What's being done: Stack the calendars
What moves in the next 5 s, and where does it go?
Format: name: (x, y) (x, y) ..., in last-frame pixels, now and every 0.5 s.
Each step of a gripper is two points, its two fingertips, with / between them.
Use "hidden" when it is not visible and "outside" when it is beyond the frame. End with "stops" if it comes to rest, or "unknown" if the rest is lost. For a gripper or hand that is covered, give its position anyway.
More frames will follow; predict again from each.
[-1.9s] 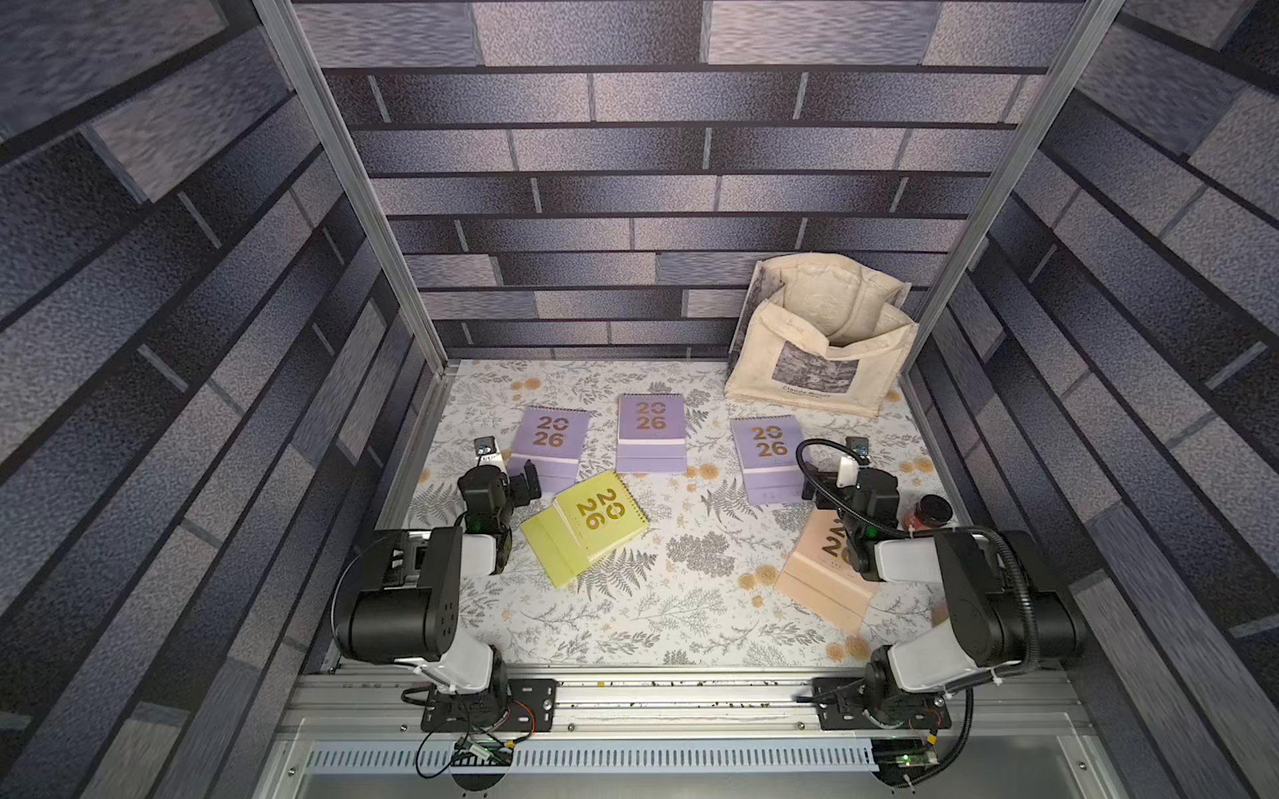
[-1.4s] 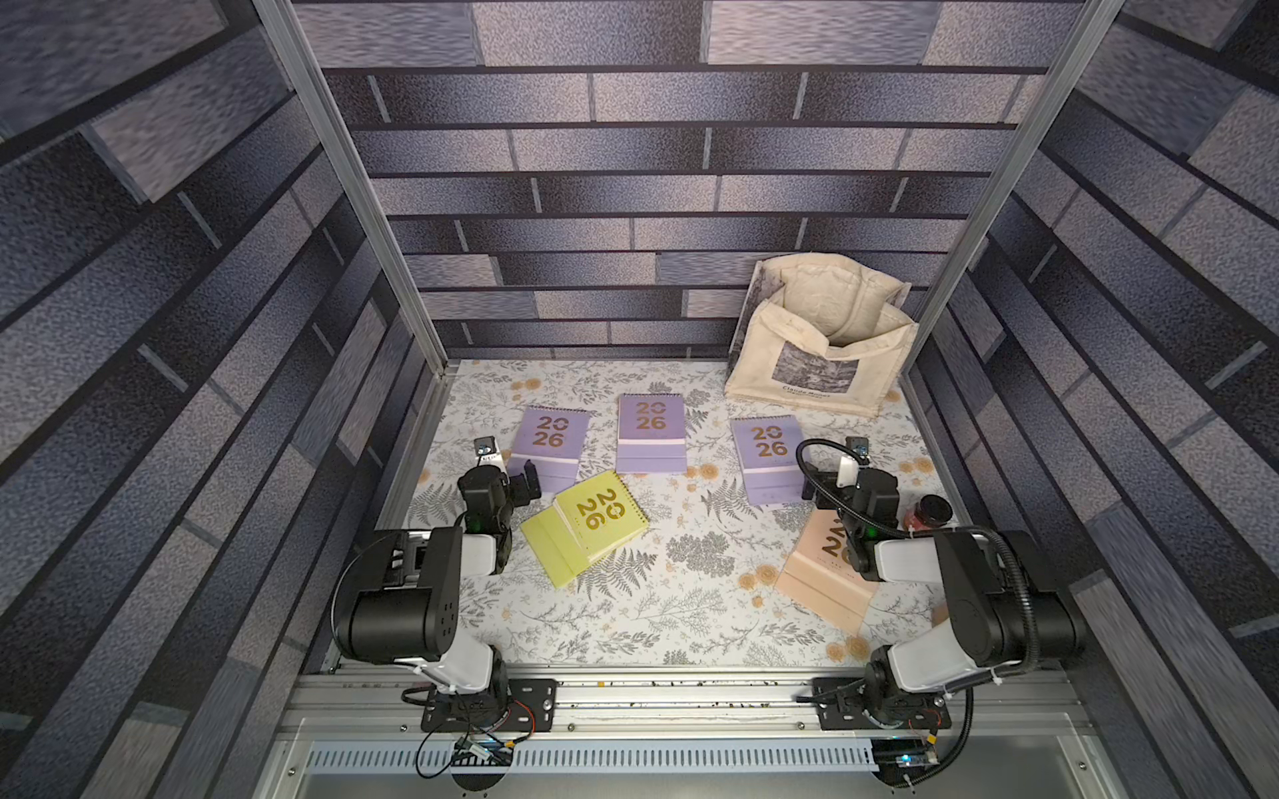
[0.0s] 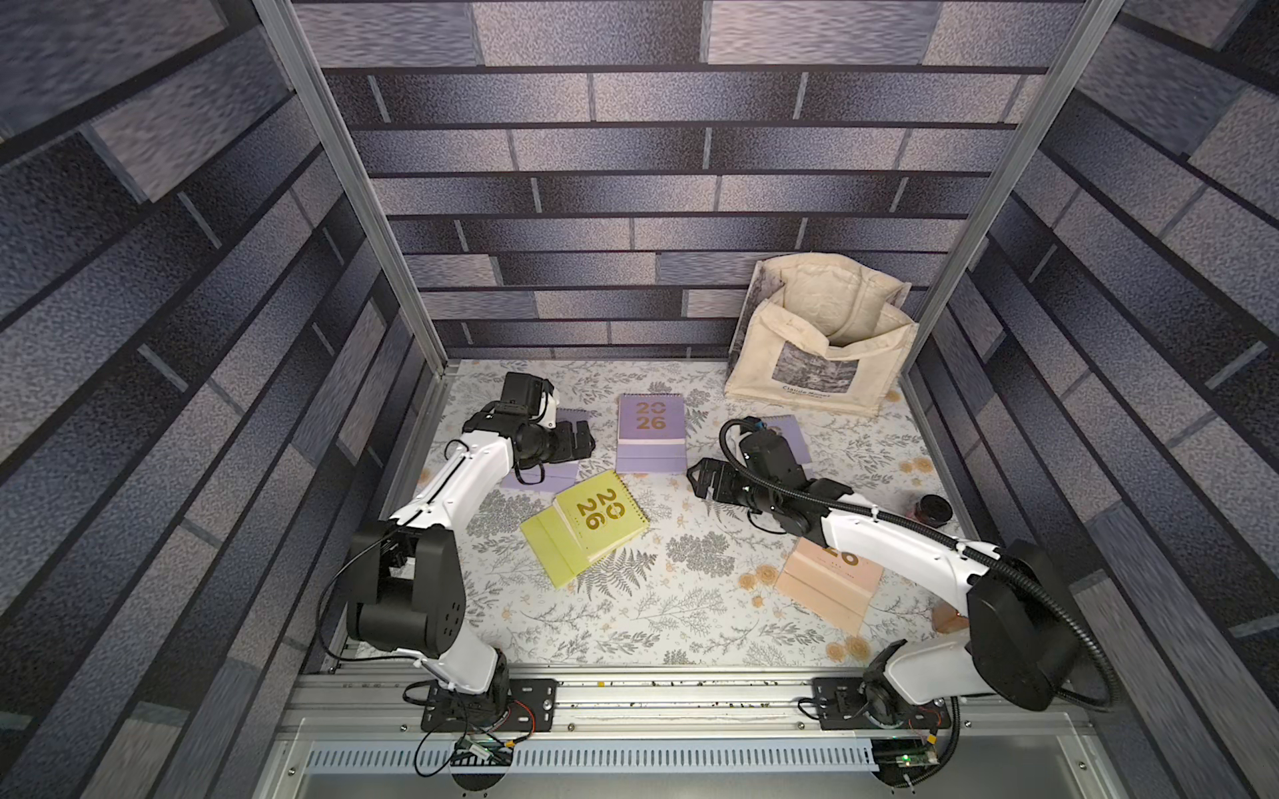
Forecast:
robot's left gripper: (548, 453)/(592, 445) (542, 492)/(587, 479) (532, 504)/(576, 489) (529, 507)/(572, 490) (536, 514)/(580, 497) (548, 519)/(590, 501) (562, 520)/(604, 501) (553, 508)/(596, 491) (561, 508)/(603, 493) (574, 519)/(614, 504) (577, 522)/(618, 507)
robot's right gripper: (690, 471)/(731, 480) (647, 522)/(690, 532) (623, 526)/(665, 539) (610, 515)/(651, 531) (606, 523)/(646, 539) (605, 520)/(645, 537) (635, 501)/(673, 516) (624, 523)/(663, 531) (610, 527)/(647, 539) (615, 522)/(650, 535) (625, 519)/(659, 531)

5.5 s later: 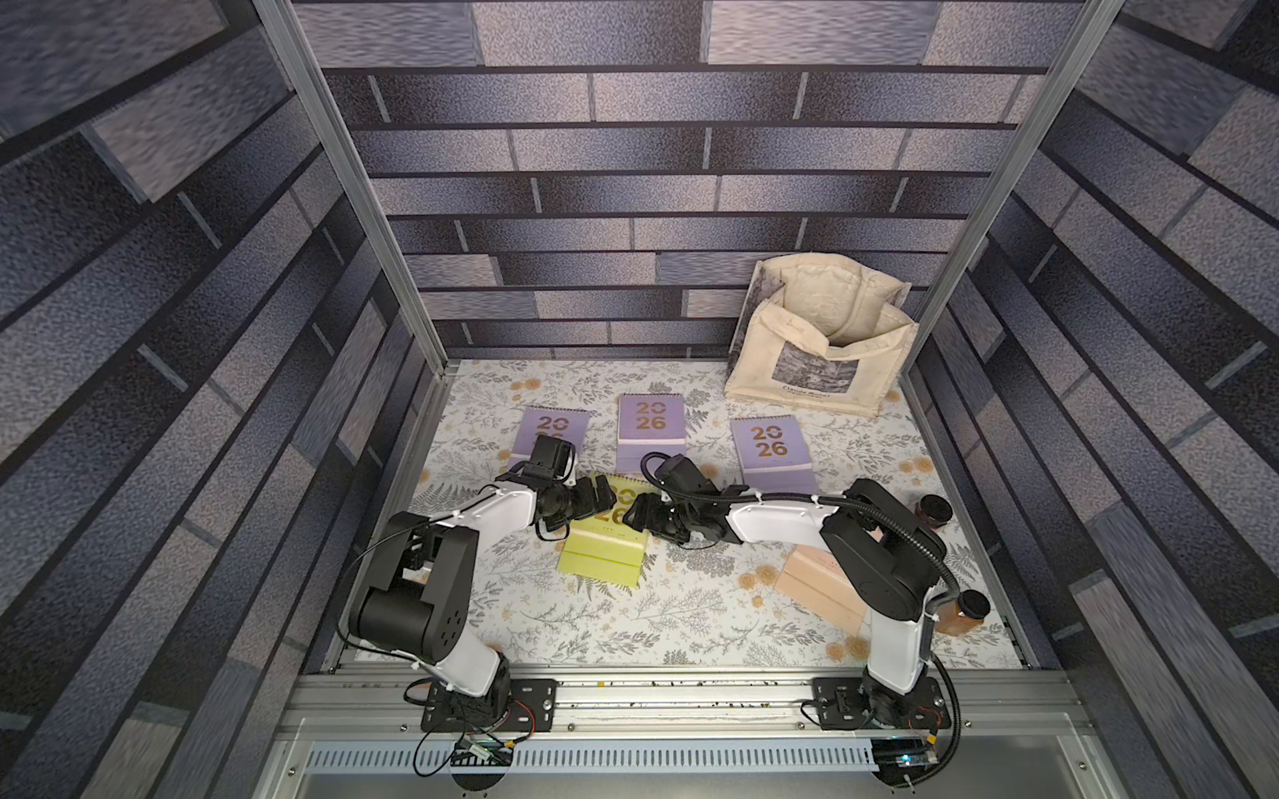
yellow-green 2026 calendar: (610, 529) (612, 529) (616, 529) (616, 529) (615, 529) (614, 525) (632, 527) (643, 527) (641, 527) (636, 524) (639, 516)
robot's left gripper: (576, 515)/(616, 500) (580, 510)/(619, 495) (583, 510)/(621, 495) (584, 510)/(622, 495) (584, 510)/(622, 495) (584, 507)/(620, 492) (598, 511)/(629, 498) (611, 519)/(639, 507) (629, 523)/(653, 512) (633, 520)/(649, 513) (634, 512)/(648, 504)
robot's right gripper: (623, 520)/(648, 529) (633, 526)/(651, 531) (634, 519)/(654, 525) (636, 522)/(664, 532) (625, 515)/(656, 528) (630, 518)/(654, 527) (649, 515)/(669, 524) (663, 513)/(682, 521) (652, 517)/(669, 526) (655, 512)/(673, 520) (670, 513)/(690, 523)

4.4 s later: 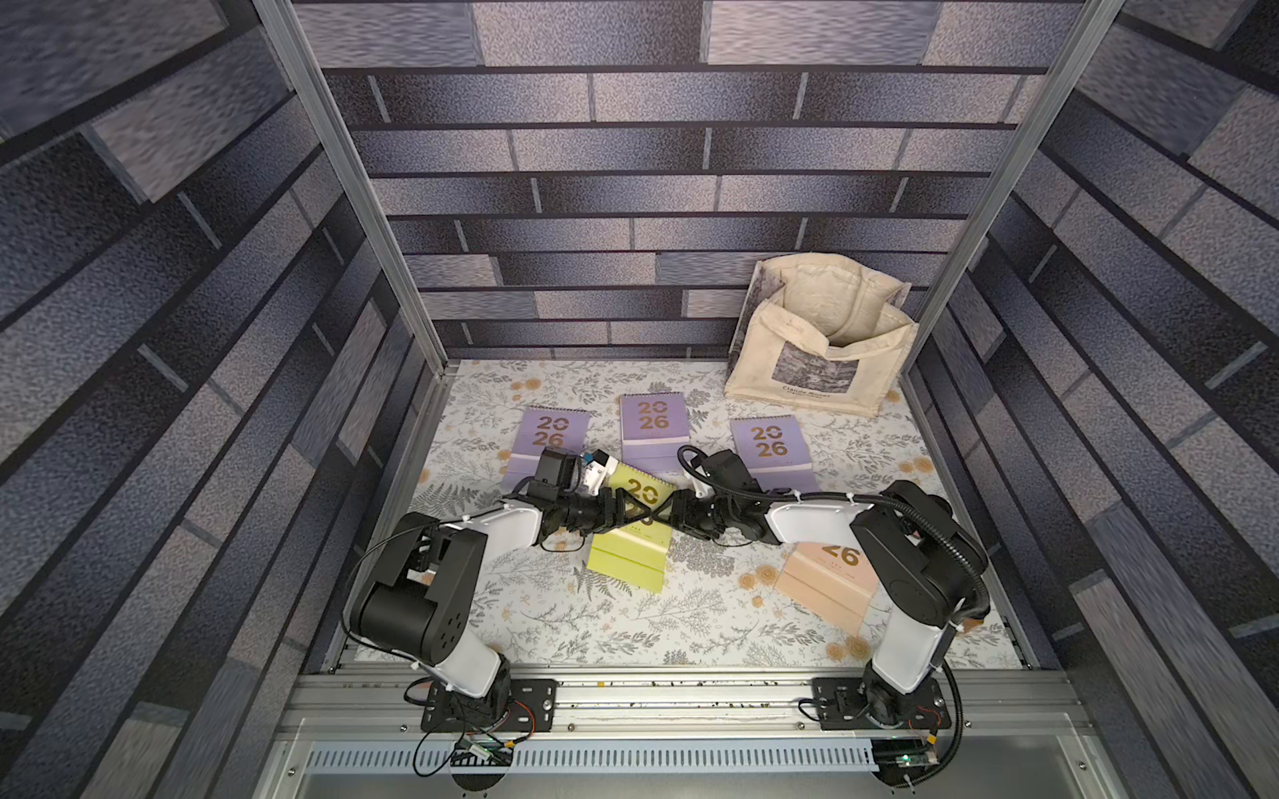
yellow-green 2026 calendar: (636, 525) (638, 518) (640, 509) (642, 498) (645, 491) (643, 490) (650, 497) (667, 529) (675, 562) (669, 567) (661, 565)
robot's left gripper: (633, 521)/(650, 513) (633, 515)/(647, 507) (638, 505)/(651, 496) (641, 494)/(653, 486) (643, 486)/(653, 477) (642, 486)/(653, 476) (635, 483)/(653, 471) (590, 466)/(620, 453) (589, 473)/(619, 460) stops
robot's right gripper: (652, 516)/(671, 524) (666, 512)/(685, 521) (665, 503)/(681, 513) (665, 498)/(677, 507) (660, 491)/(667, 498) (662, 487)/(665, 491) (666, 482)/(668, 484) (690, 525)/(693, 527) (690, 558)/(694, 560) stops

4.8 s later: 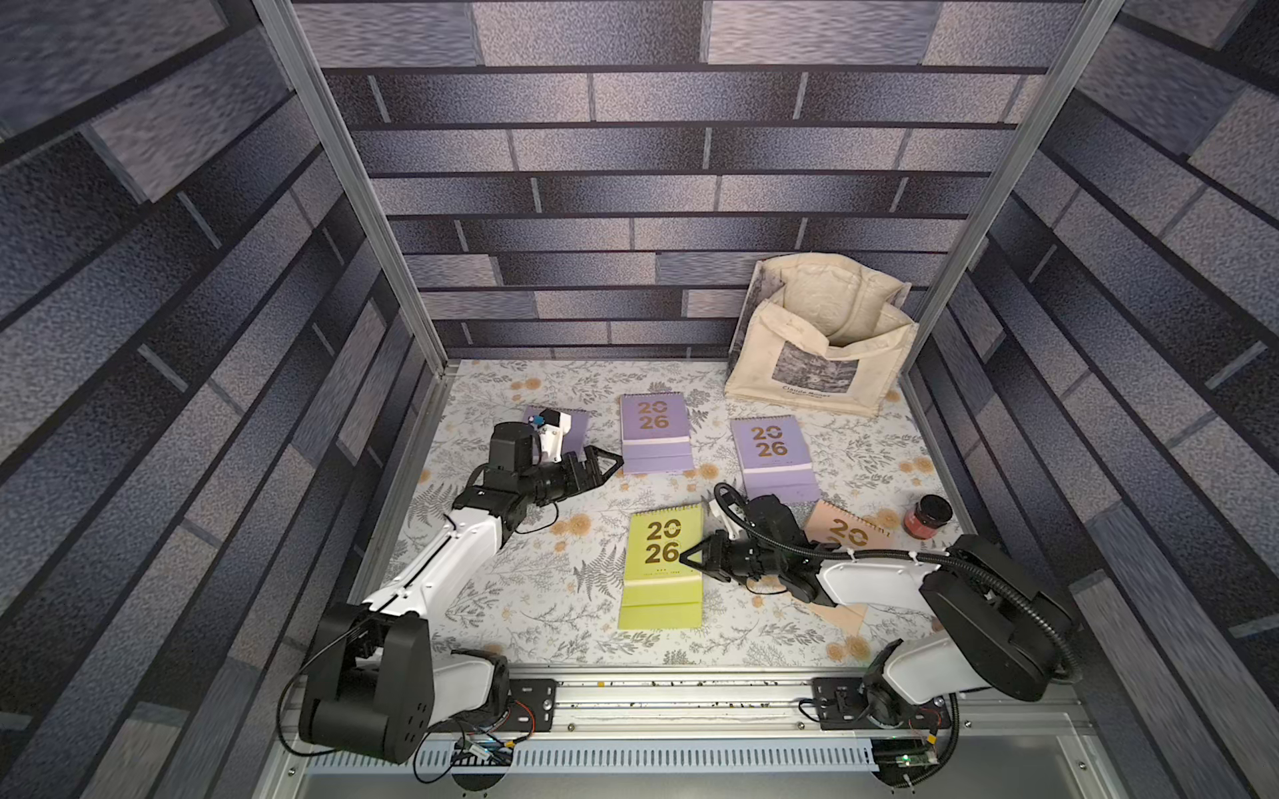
robot's left gripper: (592, 474)/(622, 461) (611, 490)/(639, 480) (639, 520)/(666, 515) (645, 534)/(673, 527) (642, 540)/(672, 533) (642, 539)/(671, 532) (622, 522)/(653, 517) (615, 570)/(650, 563) (618, 579)/(655, 573) stops
robot's right gripper: (681, 559)/(685, 561) (679, 559)/(683, 561) (678, 559)/(681, 561) (681, 562)/(687, 565) (687, 566)/(700, 573) (683, 557)/(713, 569) (684, 551)/(719, 563) (678, 539)/(714, 551) (675, 535)/(710, 545) stops

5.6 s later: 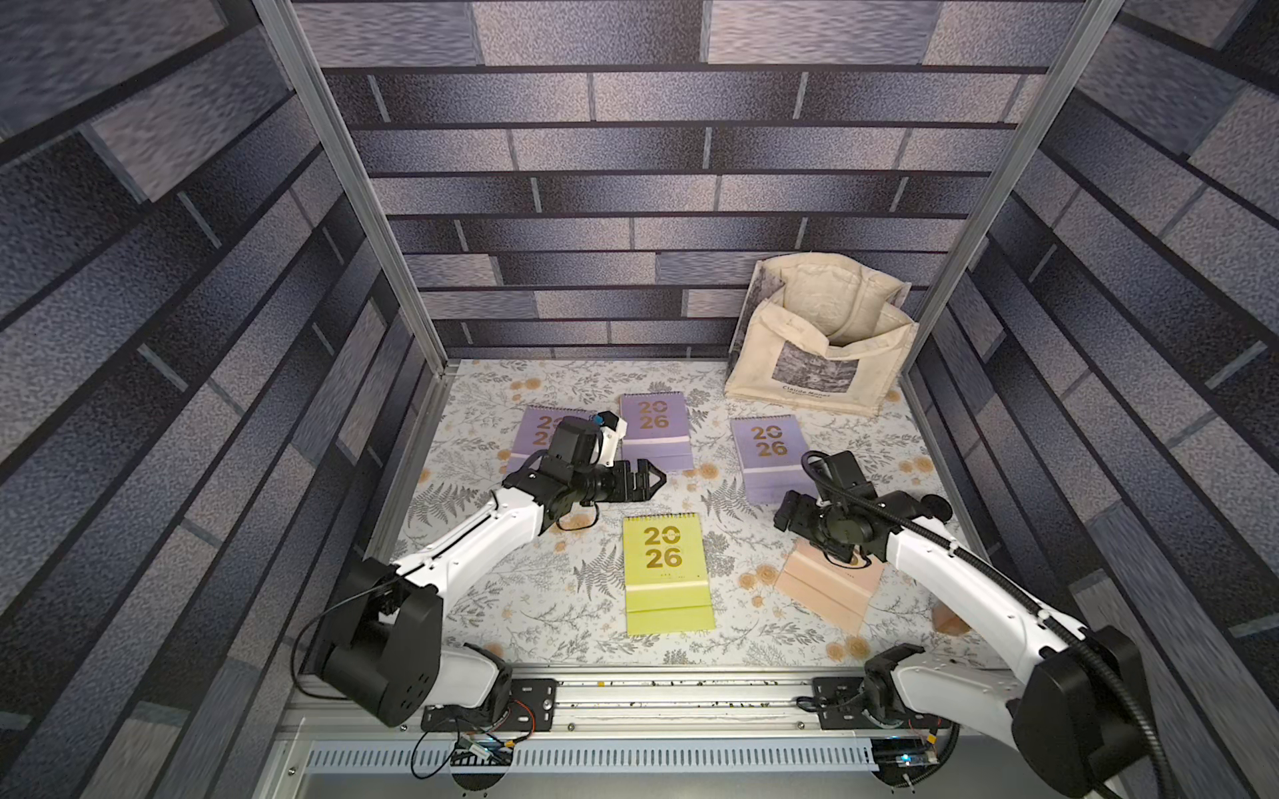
peach 2026 calendar: (835, 565) (835, 565) (835, 565) (835, 565) (835, 565) (834, 564) (821, 559) (799, 551) (785, 551) stops
robot's left gripper: (626, 483)/(665, 481) (648, 476)/(687, 477) (650, 477)/(688, 478) (655, 477)/(691, 477) (659, 483)/(695, 484) (660, 487)/(697, 489) (667, 485)/(703, 486) (687, 493)/(723, 497) (712, 509)/(748, 514) (724, 524)/(762, 530) (733, 527)/(771, 534)
robot's right gripper: (776, 518)/(819, 540) (840, 549)/(888, 587) (853, 557)/(895, 601) (836, 541)/(875, 579) (830, 537)/(869, 573) (837, 549)/(879, 588) (823, 532)/(860, 565) (807, 534)/(838, 560) (795, 531)/(824, 555) (795, 531)/(822, 553) (788, 530)/(812, 550)

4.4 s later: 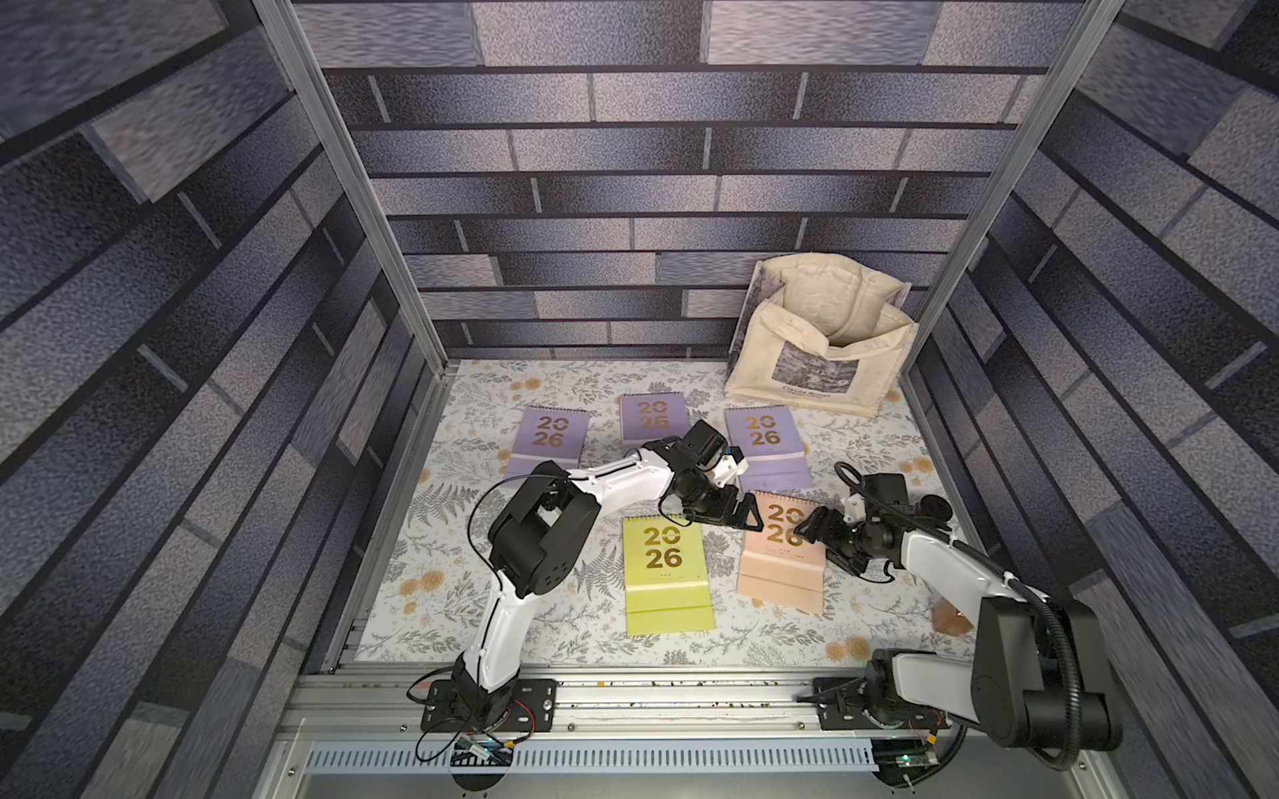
peach 2026 calendar: (785, 551) (778, 551) (771, 552) (767, 550) (769, 543) (772, 537) (775, 531) (742, 539) (709, 547) (675, 555) (671, 559)
robot's left gripper: (723, 522)/(760, 527) (730, 527)/(769, 533) (732, 527)/(770, 532) (732, 523)/(766, 526) (733, 523)/(766, 526) (731, 524)/(765, 526) (710, 457)/(745, 459) (636, 450)/(674, 449) (604, 484)/(643, 480) (599, 502)/(636, 496) (605, 508)/(639, 504)
robot's right gripper: (795, 531)/(823, 553) (789, 530)/(813, 550) (791, 538)/(807, 550) (790, 538)/(801, 548) (788, 529)/(792, 533) (788, 527)/(791, 531) (795, 517)/(798, 520) (769, 506)/(773, 508) (714, 517)/(717, 518) (692, 534)/(696, 536) (684, 540)/(687, 542)

